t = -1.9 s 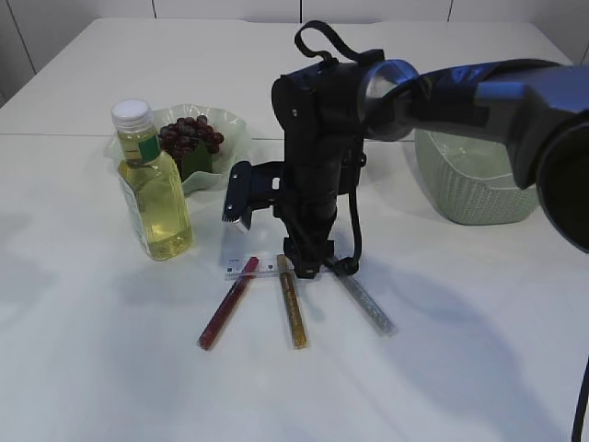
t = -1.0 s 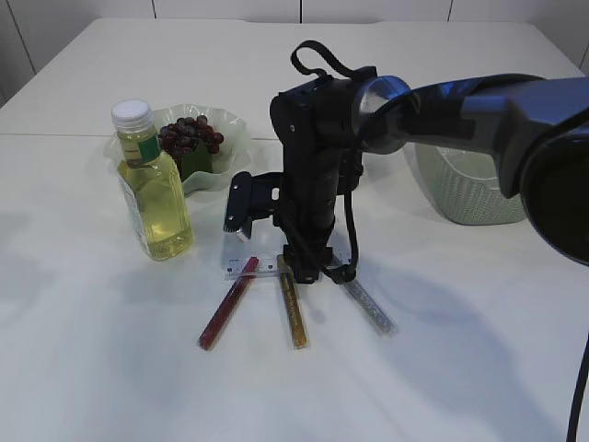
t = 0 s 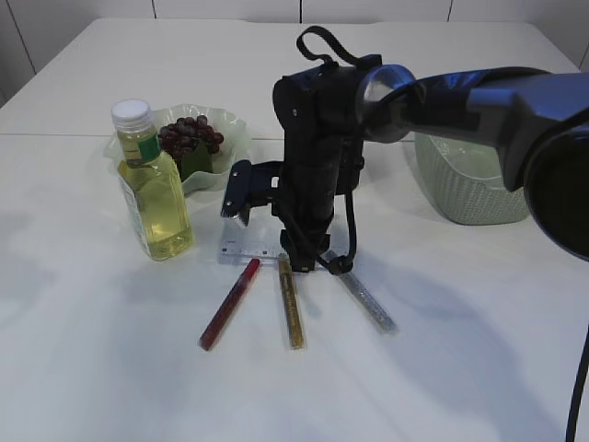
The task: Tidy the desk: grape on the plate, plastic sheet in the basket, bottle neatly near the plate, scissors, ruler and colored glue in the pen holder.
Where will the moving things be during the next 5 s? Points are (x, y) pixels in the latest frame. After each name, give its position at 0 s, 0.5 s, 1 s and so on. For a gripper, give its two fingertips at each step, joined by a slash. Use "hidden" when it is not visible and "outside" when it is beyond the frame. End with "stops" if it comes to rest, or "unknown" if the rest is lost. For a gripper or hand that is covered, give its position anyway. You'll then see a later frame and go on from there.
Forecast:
clear plastic ruler: (283, 258) (293, 154) (299, 62) (298, 30) (311, 38) (320, 55) (318, 64) (320, 79) (328, 103) (337, 127) (341, 141)
robot's right gripper: (302, 269)/(301, 250) (294, 179)/(299, 164) (297, 74)/(308, 63) (287, 50)/(300, 42) (302, 59)/(316, 51) (312, 73)/(326, 67) (308, 85)/(321, 78) (307, 85)/(321, 79) (305, 86)/(323, 78) (305, 67)/(325, 61) (348, 7)/(376, 5)

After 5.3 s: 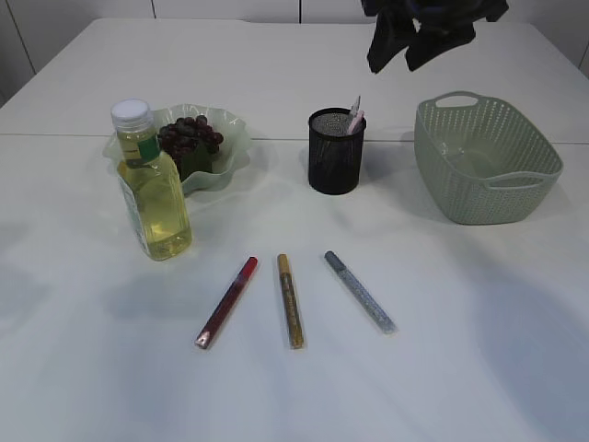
silver glitter glue pen: (360, 292) (360, 292) (360, 292) (359, 292) (358, 293) (357, 294) (354, 295) (349, 289) (340, 220) (330, 97) (333, 50)
robot's right gripper: (370, 62)/(403, 61) (341, 167)/(375, 155) (341, 259)/(365, 248) (341, 283)/(365, 271) (338, 290)/(361, 278) (333, 289)/(352, 280) (337, 286)/(346, 282) (337, 285)/(344, 282) (330, 231)/(337, 231) (324, 90)/(330, 92) (328, 32)/(334, 33)

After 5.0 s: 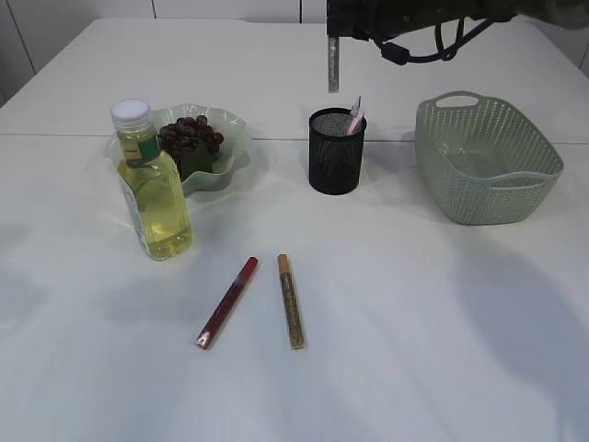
silver glitter glue pen: (333, 45) (336, 108) (338, 137) (338, 138) (338, 138) hidden hidden hidden hidden hidden (338, 138)
gold glitter glue pen: (290, 301) (290, 301) (290, 301) (290, 301) (290, 301) (290, 301) (290, 301) (291, 301) (292, 300) (293, 270) (303, 165)
robot's right gripper: (329, 29)/(335, 30) (323, 71)/(330, 70) (312, 78)/(330, 79) (305, 99)/(332, 99) (234, 210)/(263, 205) (250, 263)/(277, 257) (263, 266)/(289, 258) (273, 272)/(291, 267) (277, 274)/(287, 271) (276, 260)/(285, 258) (287, 124)/(296, 125)

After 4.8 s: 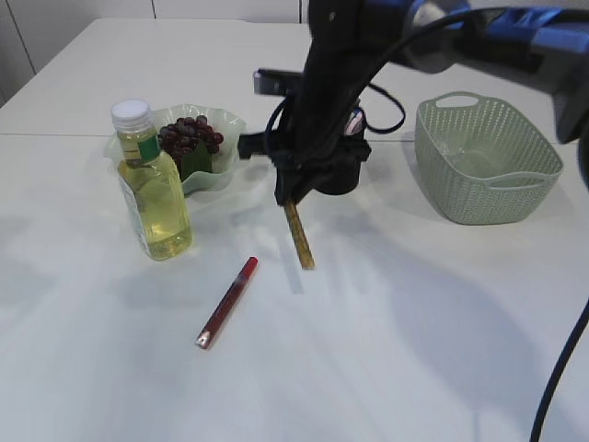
gold glitter glue pen: (294, 222) (315, 85) (317, 93) (320, 104) (328, 129) (332, 140) (332, 140) (332, 140) hidden (332, 140) (332, 140)
robot's right gripper: (281, 195)/(290, 195) (302, 50)/(309, 51) (304, 30)/(312, 28) (306, 63)/(313, 61) (297, 80)/(320, 75) (329, 18)/(364, 23) (211, 81)/(253, 90) (207, 168)/(241, 179) (214, 227)/(245, 237) (220, 249)/(250, 257) (223, 258)/(253, 266)

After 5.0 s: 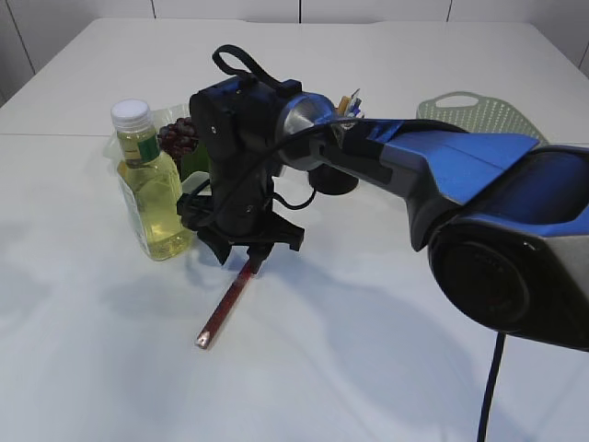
red glitter glue pen: (227, 302) (227, 302) (227, 302) (227, 302) (227, 301) (230, 284) (235, 285) (226, 291) (218, 293) (230, 290) (226, 291)
robot's right gripper: (223, 258)/(252, 267) (227, 256)/(257, 263) (229, 263)/(253, 269) (237, 263)/(250, 266) (239, 262)/(246, 264) (239, 242)/(247, 244) (235, 186)/(239, 187) (226, 162)/(244, 167) (223, 203)/(246, 207) (241, 213)/(265, 212) (246, 188)/(271, 185)

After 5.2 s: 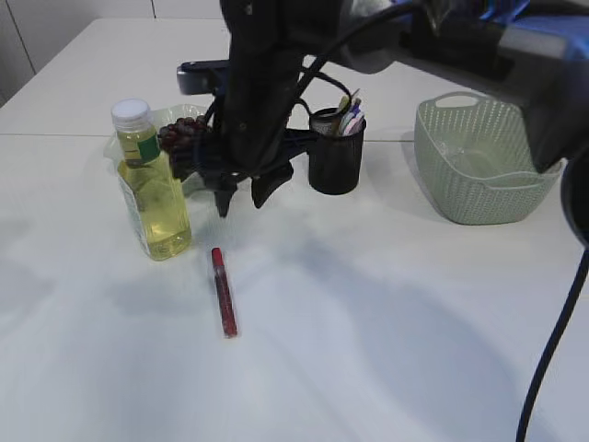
red glitter glue pen: (224, 292) (227, 291) (226, 292) (226, 292) (227, 292) (237, 249) (247, 206) (262, 158) (297, 89) (319, 45) (310, 56)
robot's right gripper: (222, 205)/(254, 198) (201, 269)/(236, 259) (209, 287)/(243, 277) (214, 288)/(249, 281) (215, 301)/(250, 294) (226, 300)/(240, 297) (226, 285)/(235, 283) (260, 153)/(268, 155) (292, 70)/(299, 71) (313, 60)/(319, 59) (311, 67)/(316, 66)

